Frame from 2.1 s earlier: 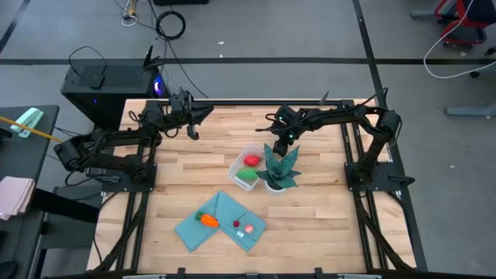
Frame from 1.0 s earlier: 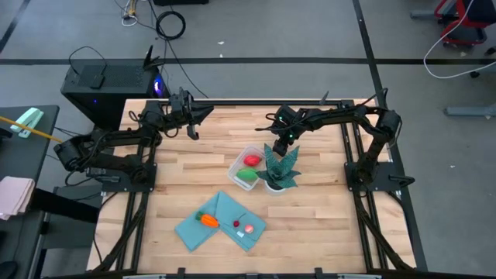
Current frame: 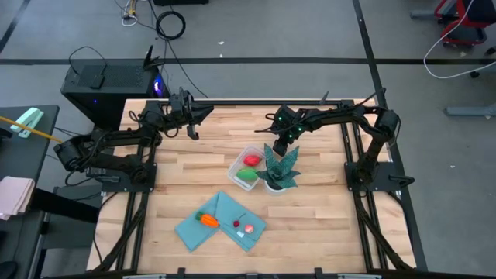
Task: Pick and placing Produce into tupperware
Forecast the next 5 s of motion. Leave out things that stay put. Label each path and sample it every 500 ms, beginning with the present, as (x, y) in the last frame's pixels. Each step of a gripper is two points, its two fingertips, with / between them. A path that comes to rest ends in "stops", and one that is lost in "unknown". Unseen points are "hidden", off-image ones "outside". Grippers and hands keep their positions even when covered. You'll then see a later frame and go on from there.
red toy strawberry: hidden hidden hidden hidden hidden hidden hidden hidden (265, 137) (259, 135) (250, 150)
robot's right gripper: (272, 150)/(276, 144) (271, 149)/(273, 146) (273, 148)/(273, 147) (270, 138)/(270, 138) (273, 154)/(275, 149) (270, 158)/(272, 150) (271, 159)/(273, 151) (271, 155)/(271, 154) (272, 144)/(272, 144) (267, 128)/(267, 128) (257, 150)/(257, 150)

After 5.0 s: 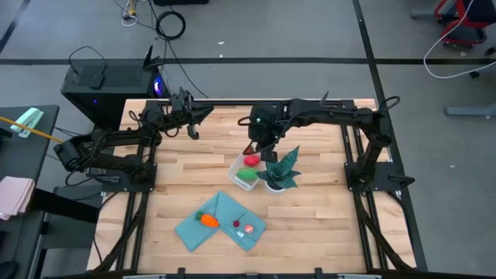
red toy strawberry: (250, 150) (250, 151) (250, 154) (254, 159) (260, 167) stops
robot's right gripper: (257, 150)/(257, 150) (257, 151)/(257, 151) (258, 153)/(258, 153) (257, 155)/(257, 152) (246, 142)/(245, 136) (250, 205)/(248, 198) (268, 226)/(266, 220) (264, 239)/(261, 228) (253, 230)/(251, 219) (252, 239)/(251, 227) (250, 233)/(248, 222)

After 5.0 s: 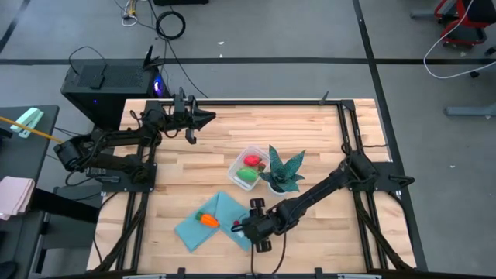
robot's right gripper: (250, 233)/(248, 222) (250, 234)/(248, 222) (250, 237)/(249, 226) (250, 236)/(248, 227) (250, 236)/(249, 228) (246, 235)/(245, 227) (240, 220)/(238, 211) (239, 191)/(238, 183) (242, 170)/(242, 163) (242, 174)/(242, 163) (241, 185)/(241, 174)

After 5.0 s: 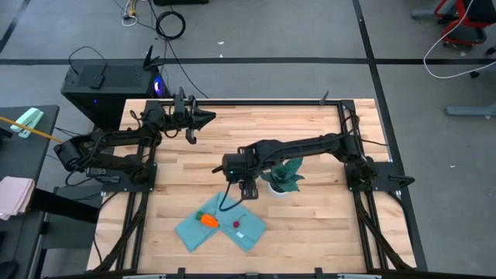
robot's right gripper: (241, 185)/(241, 174) (224, 227)/(221, 214) (220, 262)/(217, 247) (224, 256)/(220, 242) (229, 253)/(225, 240) (231, 249)/(226, 237) (243, 246)/(237, 235) (247, 231)/(241, 222) (244, 224)/(239, 216) stops

